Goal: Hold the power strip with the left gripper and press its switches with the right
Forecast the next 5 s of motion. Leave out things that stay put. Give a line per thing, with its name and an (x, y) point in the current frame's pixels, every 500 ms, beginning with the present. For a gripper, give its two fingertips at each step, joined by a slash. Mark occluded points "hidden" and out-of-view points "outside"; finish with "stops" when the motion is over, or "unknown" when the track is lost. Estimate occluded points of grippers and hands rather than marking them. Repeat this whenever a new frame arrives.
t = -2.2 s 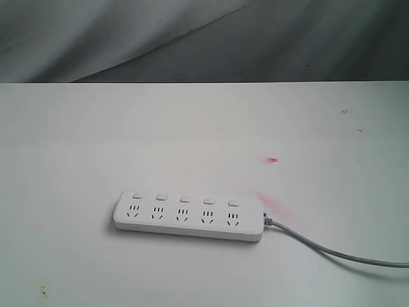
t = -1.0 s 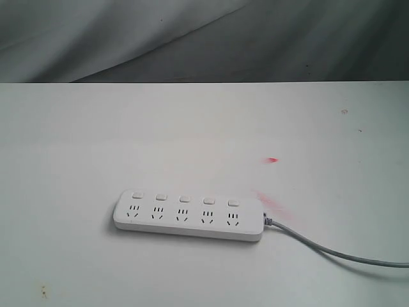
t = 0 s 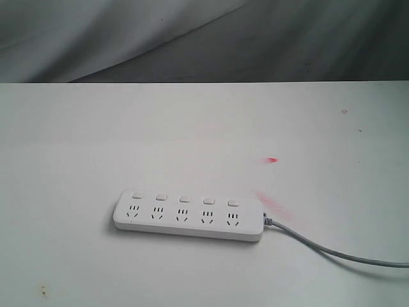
robot's left gripper: outside outside outside (51, 164)/(51, 164) (64, 149)/(64, 156) (72, 151)/(65, 193) (93, 170)/(81, 209) (113, 173)/(103, 211) (118, 174)/(108, 211) (122, 180)/(112, 215) (123, 181)/(113, 214)

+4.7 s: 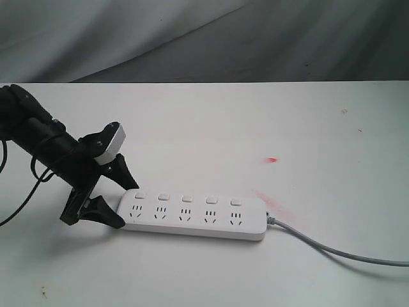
robot's right gripper: outside outside outside outside outside outside outside (341, 38)/(341, 38) (223, 132)/(228, 122) (176, 155)/(187, 133) (146, 175)/(154, 151)

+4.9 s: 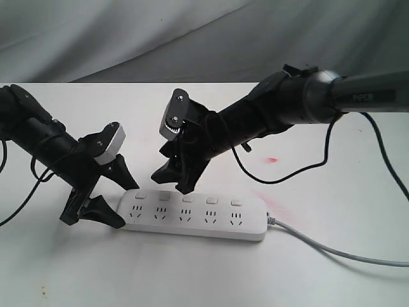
robot's right gripper: (153, 179)/(161, 154) (131, 191)/(137, 167) (133, 195)/(140, 171) (137, 195)/(145, 171) (137, 198)/(145, 174) (155, 170)/(160, 145) (160, 192)/(165, 168) (157, 197)/(162, 172) (155, 192)/(162, 168) (157, 195)/(164, 171) (164, 197)/(171, 173)

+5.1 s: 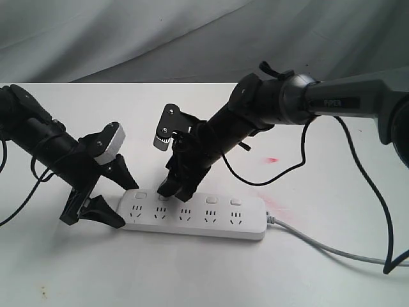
robot's right gripper: (162, 197)/(169, 173) (187, 169)/(193, 147) (186, 188)/(192, 166) (179, 197)/(184, 174) (180, 197)/(186, 174) (182, 194)/(188, 171) (185, 197)/(191, 174) (208, 185)/(212, 163) (205, 187)/(208, 165) (206, 194)/(210, 173) (208, 200)/(211, 178)

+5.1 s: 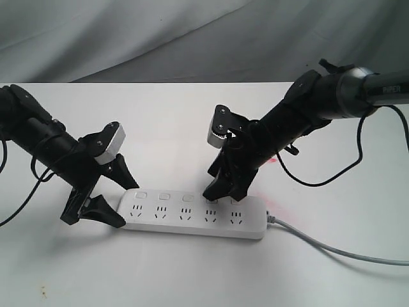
robot's right gripper: (207, 201)/(211, 179) (210, 187)/(213, 164) (229, 193)/(234, 171) (229, 199)/(235, 177) (233, 201)/(239, 179) (224, 138)/(235, 115) outside outside stops

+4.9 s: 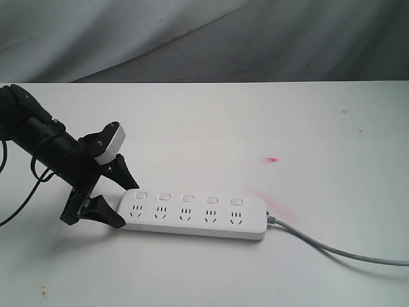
robot's left gripper: (123, 181)/(114, 214) (123, 181)/(114, 214) (123, 181)/(114, 214) (123, 181)/(114, 214) (123, 181)/(114, 214) (123, 181)/(114, 214) (123, 181)/(114, 214) (122, 179)/(112, 216) (95, 106)/(98, 122) outside outside

